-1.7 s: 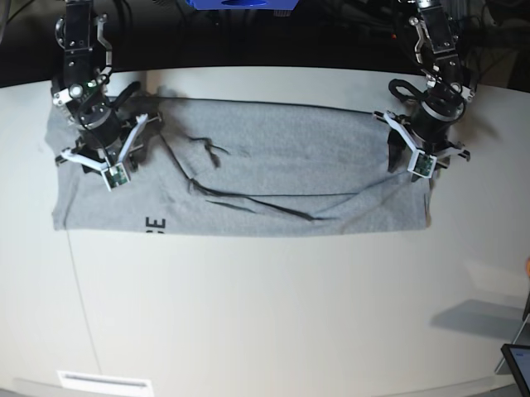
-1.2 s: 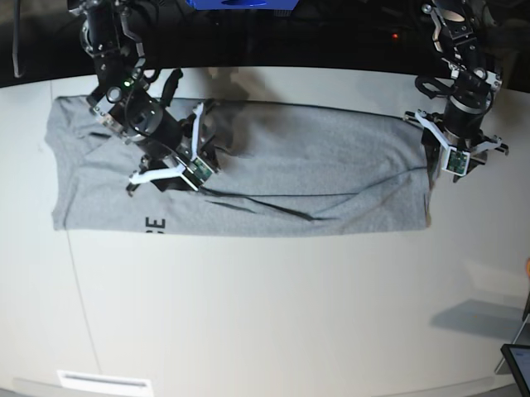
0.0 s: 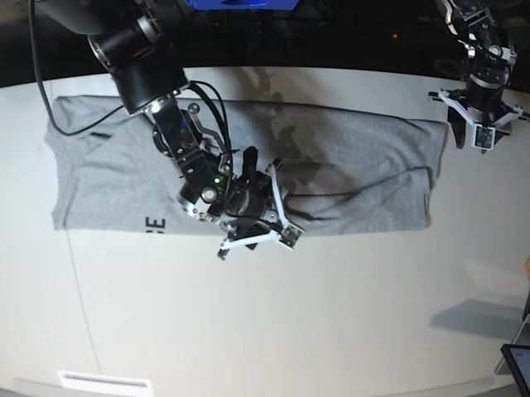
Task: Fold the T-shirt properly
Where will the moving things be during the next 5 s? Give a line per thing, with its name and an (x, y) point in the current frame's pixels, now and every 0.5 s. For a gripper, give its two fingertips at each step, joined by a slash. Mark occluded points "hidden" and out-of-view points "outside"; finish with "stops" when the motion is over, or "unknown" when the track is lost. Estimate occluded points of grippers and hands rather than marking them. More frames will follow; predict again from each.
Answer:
robot's left gripper: (479, 144)/(459, 140) (479, 144)/(458, 140) (476, 141)/(457, 137) (475, 140)/(456, 136) (476, 142)/(456, 139) (476, 143)/(456, 139) (469, 151)/(449, 147) (435, 162)/(416, 156) (439, 149)/(420, 143) (445, 151)/(426, 145) (445, 165)/(425, 158)
robot's right gripper: (278, 213)/(266, 230) (274, 206)/(265, 219) (269, 212)/(268, 213) (262, 211)/(261, 213) (255, 196)/(254, 197) (249, 184)/(248, 185) (255, 168)/(244, 182) (239, 217)/(233, 223) (224, 205)/(224, 205) (213, 180)/(213, 180) (222, 199)/(221, 199)

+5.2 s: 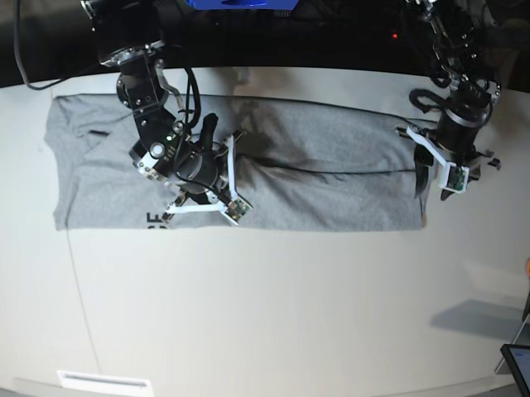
robot's left gripper: (438, 190)/(417, 183) (417, 210)/(398, 206) (400, 188)/(382, 185) (422, 173)/(403, 168) (424, 178)/(404, 170) (401, 169)/(383, 162) (408, 173)/(390, 165) (418, 180)/(399, 172) (461, 170)/(441, 165) (467, 162)/(435, 155) (474, 159)/(443, 152)
robot's right gripper: (224, 195)/(223, 195) (220, 184)/(220, 184) (221, 182)/(221, 182) (221, 180)/(221, 180) (157, 183)/(136, 193) (137, 175)/(124, 179) (127, 181)/(113, 184) (120, 176)/(106, 180) (163, 180)/(150, 188) (167, 182)/(153, 191) (145, 183)/(130, 188)

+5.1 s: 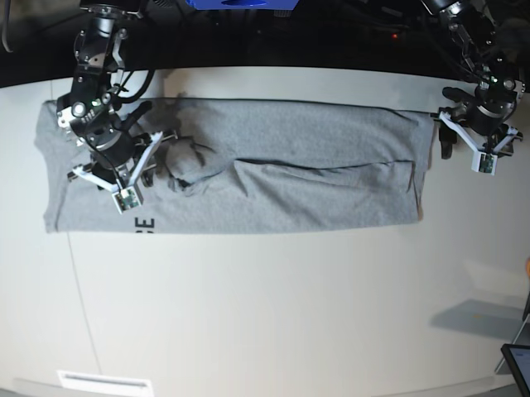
grey T-shirt: (229, 166) (229, 166) (229, 167) (229, 167) (229, 167) (229, 167) (229, 167) (229, 167) (223, 169) (203, 169) (188, 169)
robot's left gripper: (474, 158)/(443, 152) (473, 156)/(442, 150) (473, 161)/(442, 154) (472, 170)/(445, 169) (441, 167)/(413, 166) (413, 175)/(386, 172) (398, 172)/(388, 170) (396, 170)/(394, 170) (373, 191)/(370, 190) (317, 193)/(315, 193) (268, 188)/(266, 187)
robot's right gripper: (146, 183)/(132, 189) (152, 177)/(137, 181) (151, 172)/(137, 173) stops

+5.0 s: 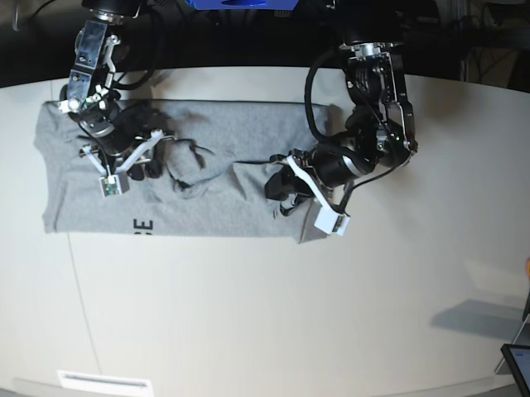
grey T-shirt: (188, 169) (183, 169) (178, 169) (175, 169) stops
robot's left gripper: (268, 188)/(266, 187) (241, 181)/(238, 181) (222, 182)/(220, 181) (220, 185)/(217, 184) (199, 186)/(182, 176) (173, 200)/(160, 188) (237, 204)/(219, 187) (324, 221)/(302, 210) (399, 207)/(376, 198) (466, 156)/(444, 146) (469, 144)/(448, 135)
robot's right gripper: (150, 171)/(137, 172) (150, 171)/(137, 172) (150, 171)/(137, 172) (150, 171)/(137, 172) (150, 171)/(137, 172) (151, 171)/(137, 172) (151, 171)/(137, 172) (143, 168)/(129, 169) (170, 178)/(156, 183) (240, 177)/(226, 187) (273, 190)/(242, 215)

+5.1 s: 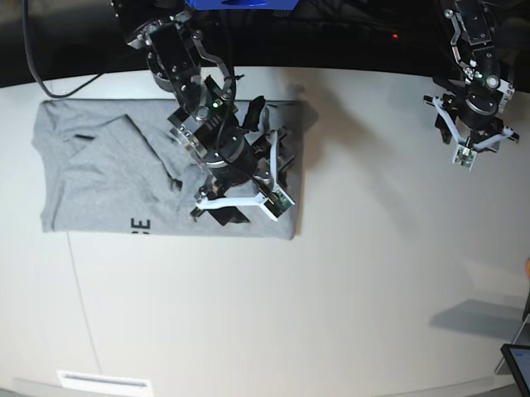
robot's left gripper: (468, 144)/(447, 135) (467, 144)/(446, 135) (467, 143)/(445, 134) (467, 143)/(445, 134) (467, 143)/(445, 134) (465, 143)/(443, 134) (463, 137)/(442, 129) (463, 140)/(442, 132) (452, 143)/(431, 133) (451, 144)/(430, 135) (446, 150)/(425, 141)
robot's right gripper: (273, 192)/(243, 217) (281, 190)/(253, 215) (275, 195)/(255, 213) (267, 195)/(251, 209) (258, 196)/(257, 197) (234, 190)/(233, 191) (232, 163)/(231, 164) (196, 168)/(195, 169) (195, 150)/(194, 150) (178, 151)/(177, 151) (180, 137)/(179, 138)

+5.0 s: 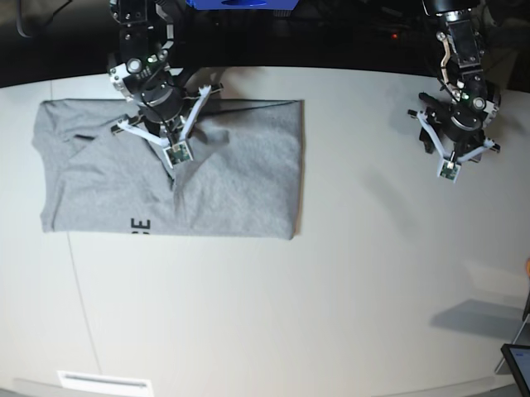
robot's left gripper: (446, 150)/(425, 141) (437, 157)/(416, 148) (433, 164)/(412, 154) (433, 163)/(412, 153) (432, 161)/(411, 151) (432, 161)/(412, 152) (432, 166)/(411, 157) (372, 204)/(350, 190) (295, 214)/(274, 195) (296, 198)/(275, 181) (285, 183)/(265, 168)
robot's right gripper: (180, 137)/(179, 138) (176, 135)/(175, 136) (175, 134)/(173, 134) (173, 126)/(172, 126) (206, 118)/(185, 120) (157, 136)/(137, 133) (140, 141)/(120, 136) (94, 152)/(74, 148) (27, 152)/(9, 148) (29, 152)/(2, 142) (31, 146)/(4, 136)

